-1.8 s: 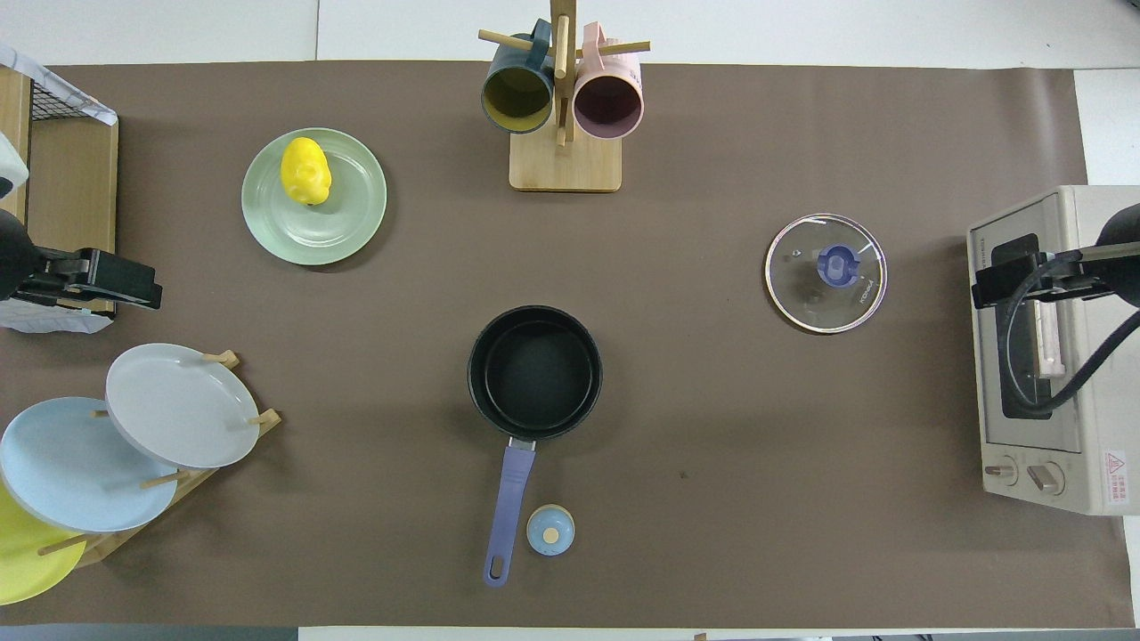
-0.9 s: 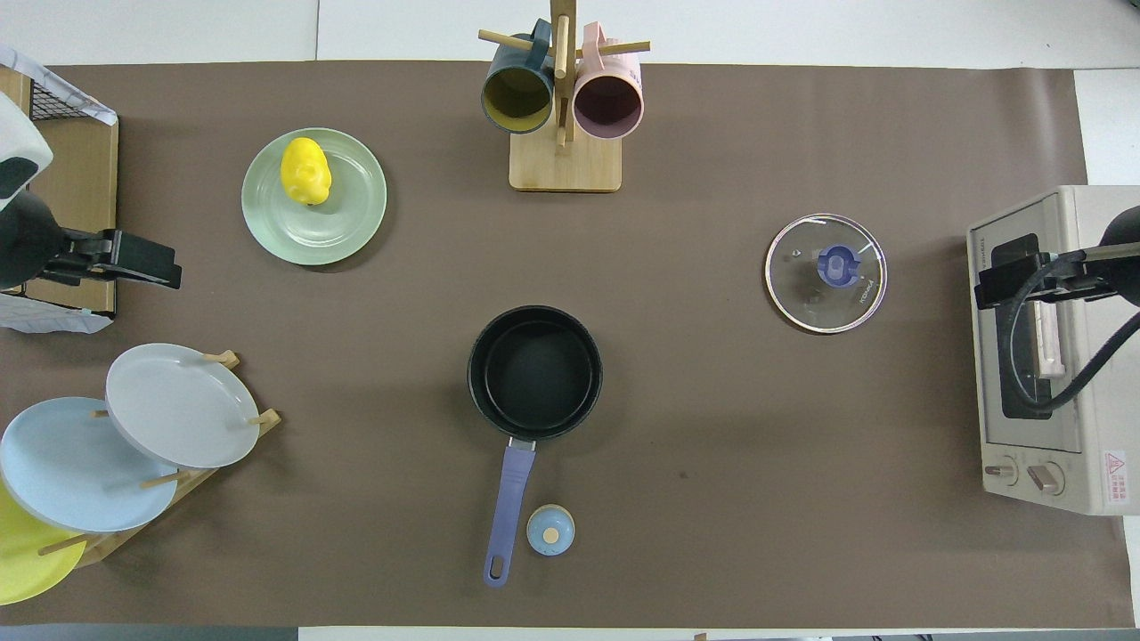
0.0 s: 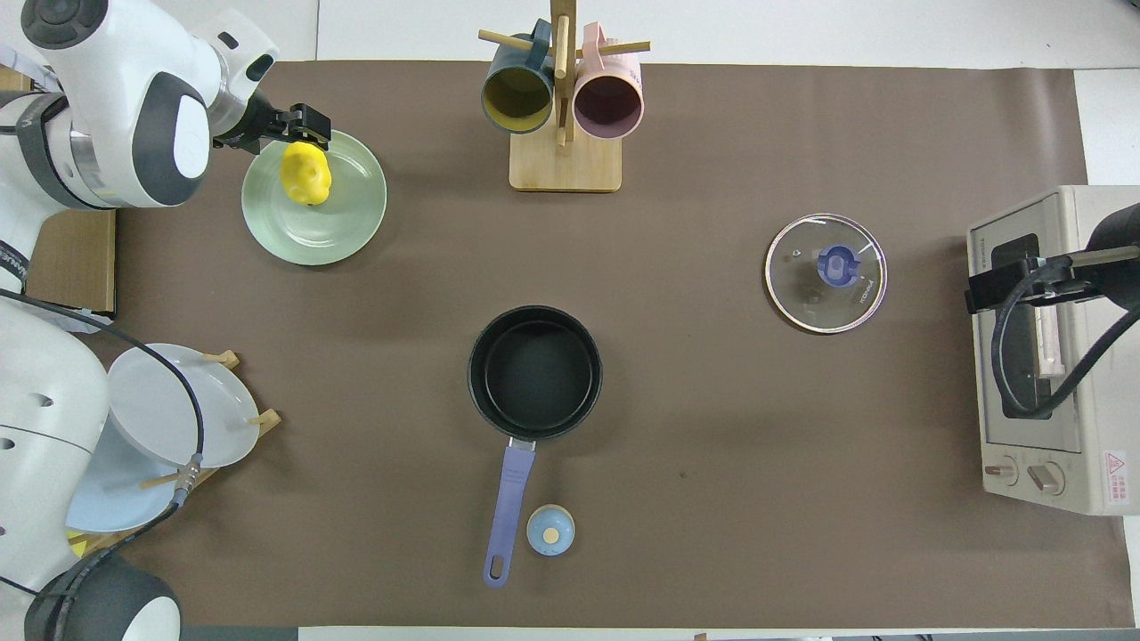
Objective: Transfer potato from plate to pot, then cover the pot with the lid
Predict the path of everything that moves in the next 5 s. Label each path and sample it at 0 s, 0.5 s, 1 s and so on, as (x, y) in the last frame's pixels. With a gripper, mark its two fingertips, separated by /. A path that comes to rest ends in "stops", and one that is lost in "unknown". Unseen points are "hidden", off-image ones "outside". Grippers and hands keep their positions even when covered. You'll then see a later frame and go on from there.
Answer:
yellow potato: (306, 171) (306, 171) (306, 171) (306, 171) (300, 170) (272, 162) (404, 267) (498, 344) (527, 372) (543, 388) hidden
glass lid with blue knob: (825, 272) (825, 272) (825, 272) (825, 272) (825, 272) (825, 272) (825, 272) (825, 272) (826, 272) (819, 268) (777, 266)
robot's left gripper: (319, 140)/(255, 144) (317, 141)/(254, 142) (329, 160)/(268, 161) (329, 170)/(268, 171) (323, 173)/(280, 174) (300, 157)/(251, 160) (422, 258)/(363, 270) (534, 345)/(484, 356) (555, 375)/(509, 383) (564, 381)/(520, 389) (566, 383)/(520, 391)
robot's right gripper: (1074, 290)/(974, 300) (959, 264)/(873, 285) (892, 226)/(822, 251) (869, 230)/(808, 260) (862, 234)/(805, 261) (854, 243)/(798, 268) (861, 250)/(805, 275) (849, 257)/(809, 275) (848, 258)/(810, 275) (844, 254)/(806, 272) (804, 249)/(763, 267)

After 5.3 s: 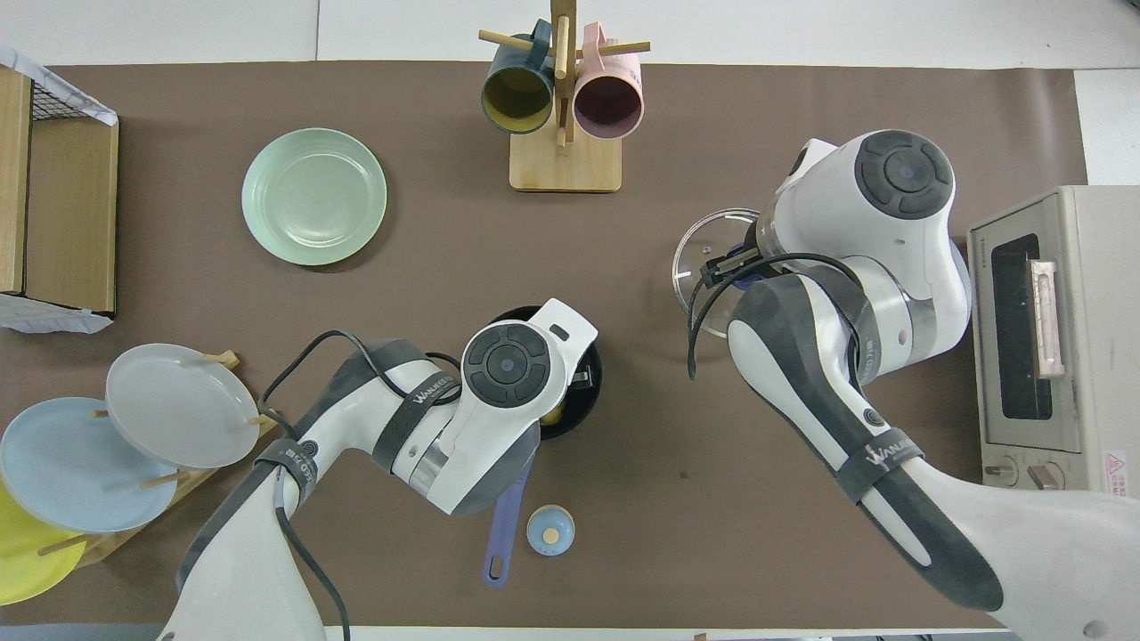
glass lid with blue knob: (737, 274) (714, 283) (588, 343) (538, 370) stops
robot's left gripper: (569, 378)/(507, 387) (529, 367)/(458, 376) (374, 303)/(288, 311) (201, 272)/(110, 272) (182, 288)/(85, 287) (175, 288)/(78, 288) (169, 288)/(71, 288) (168, 302)/(69, 301) stops
robot's right gripper: (761, 260)/(718, 276) (730, 272)/(684, 285) (619, 331)/(569, 337) (569, 367)/(518, 370) (563, 364)/(513, 366) stops

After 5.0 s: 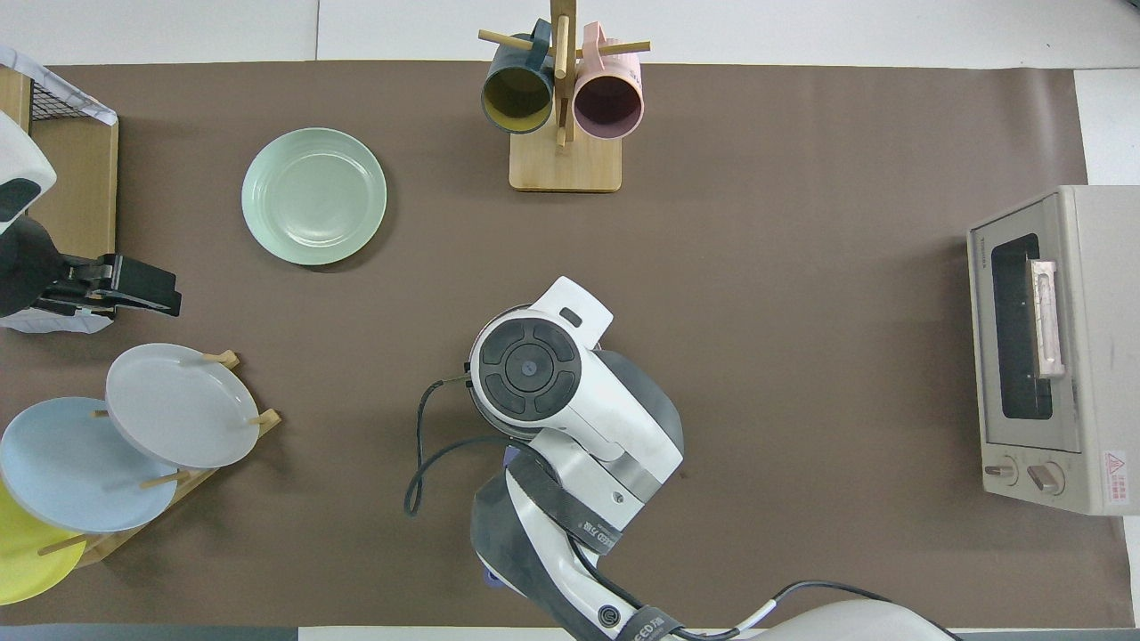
robot's right gripper: (555, 365)/(507, 371) (568, 349)/(499, 356) (639, 285)/(564, 290) (835, 260)/(746, 267) (1008, 284)/(908, 293) (1029, 288)/(928, 295) (1066, 298)/(963, 300) (1107, 298)/(1003, 300) (1093, 296)/(992, 298) (1084, 297)/(982, 300) (1080, 297)/(979, 300)

